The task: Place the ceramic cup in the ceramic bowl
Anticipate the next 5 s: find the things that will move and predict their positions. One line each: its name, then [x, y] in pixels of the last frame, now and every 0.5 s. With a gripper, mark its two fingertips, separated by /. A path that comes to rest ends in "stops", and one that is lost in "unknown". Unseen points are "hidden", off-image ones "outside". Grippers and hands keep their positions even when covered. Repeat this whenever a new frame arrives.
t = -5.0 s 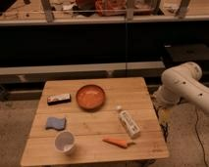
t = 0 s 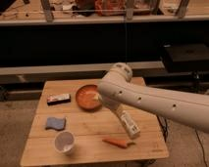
robot's right gripper: [117, 117]/[95, 103] [111, 117]/[87, 106] [105, 117]/[81, 108] [100, 119]/[76, 111] [97, 121]/[72, 115] [93, 125]/[68, 120] [92, 127]/[66, 124] [90, 129]/[65, 127] [90, 130]/[64, 130] [90, 132]/[64, 132] [90, 133]/[64, 135]

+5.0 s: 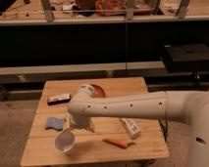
white ceramic cup: [65, 143] [65, 143] [66, 142] [66, 142] [66, 141] [66, 141] [66, 140] [66, 140] stops
robot's right gripper: [90, 133]/[64, 135] [90, 135]/[64, 136] [90, 136]/[65, 138] [90, 137]/[65, 139] [90, 137]/[65, 139] [90, 137]/[66, 139] [91, 136]/[66, 138] [91, 135]/[67, 137] [91, 134]/[67, 137] stops

